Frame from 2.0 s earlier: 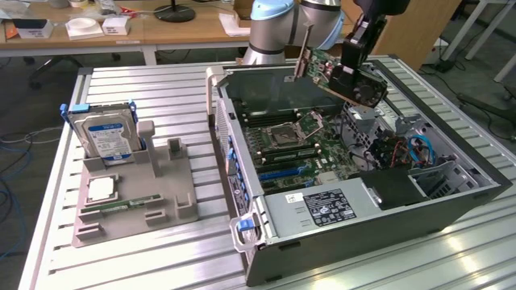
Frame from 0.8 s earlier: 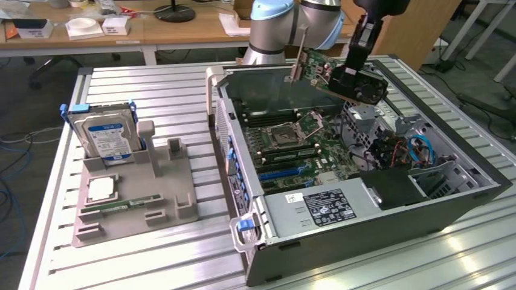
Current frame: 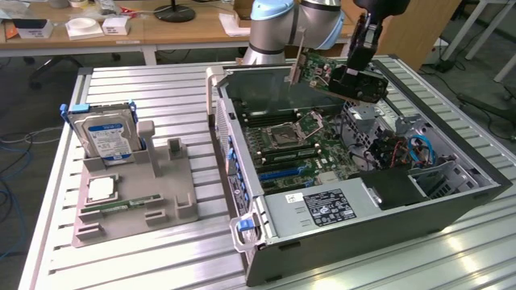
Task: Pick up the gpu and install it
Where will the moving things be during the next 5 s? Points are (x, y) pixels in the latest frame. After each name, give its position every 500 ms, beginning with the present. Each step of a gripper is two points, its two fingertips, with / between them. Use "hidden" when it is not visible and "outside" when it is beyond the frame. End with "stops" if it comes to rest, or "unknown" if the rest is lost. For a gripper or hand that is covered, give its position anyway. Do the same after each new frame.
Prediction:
graphics card: (339, 77) (338, 78) (338, 79) (337, 81) (336, 83) (335, 86) (334, 89) (333, 92) (333, 96) (333, 100) (332, 104)
gripper: (347, 80)/(346, 85) (346, 80)/(346, 85) (346, 80)/(346, 85) (345, 83)/(346, 88) (344, 86)/(345, 92) (343, 87)/(345, 93) (342, 89)/(345, 94) (340, 92)/(344, 98) (339, 96)/(343, 102) (339, 101)/(343, 107) (339, 104)/(343, 109)

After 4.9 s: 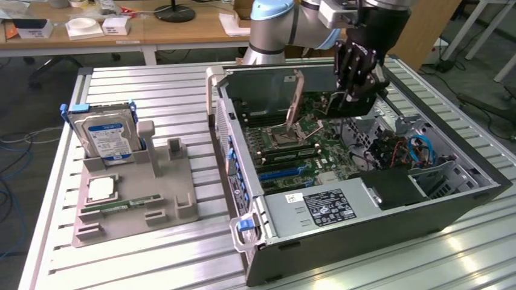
graphics card: (332, 103) (332, 105) (331, 107) (329, 108) (324, 111) (317, 115) (311, 118) (306, 122) (302, 125) (299, 128) (296, 130)
gripper: (339, 103)/(343, 109) (339, 105)/(343, 110) (338, 106)/(342, 112) (336, 107)/(341, 113) (328, 109)/(332, 115) (322, 113)/(326, 119) (320, 117)/(324, 123) (313, 120)/(317, 126) (308, 123)/(312, 129) (307, 126)/(311, 132) (303, 128)/(307, 134)

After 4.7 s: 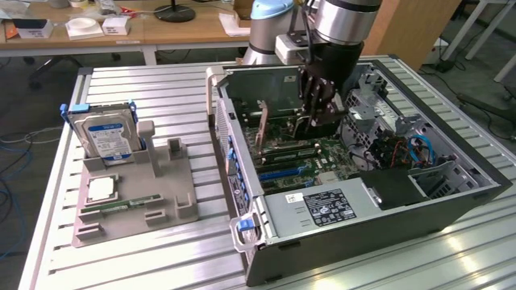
graphics card: (298, 129) (296, 131) (295, 134) (294, 136) (294, 140) (294, 143) (292, 145) (291, 146) (290, 148) stops
gripper: (306, 126)/(309, 133) (302, 129)/(306, 135) (301, 131)/(305, 138) (301, 134)/(304, 141) (302, 137)/(305, 144) (300, 140)/(303, 147) (297, 143)/(301, 149) (296, 144)/(299, 150) (295, 145)/(298, 152) stops

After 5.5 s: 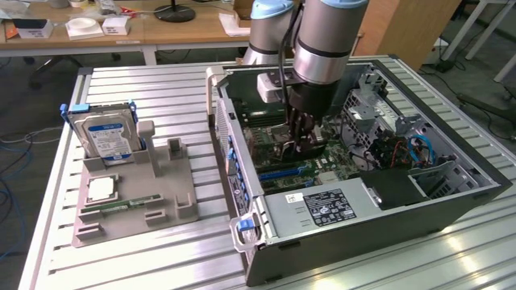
graphics card: (286, 151) (285, 153) (284, 154) (283, 156) (282, 158) (281, 159) stops
gripper: (293, 150)/(296, 156) (292, 152)/(295, 158) (291, 153)/(294, 159) (290, 155)/(293, 161) (289, 156)/(292, 163) (288, 158)/(291, 164) stops

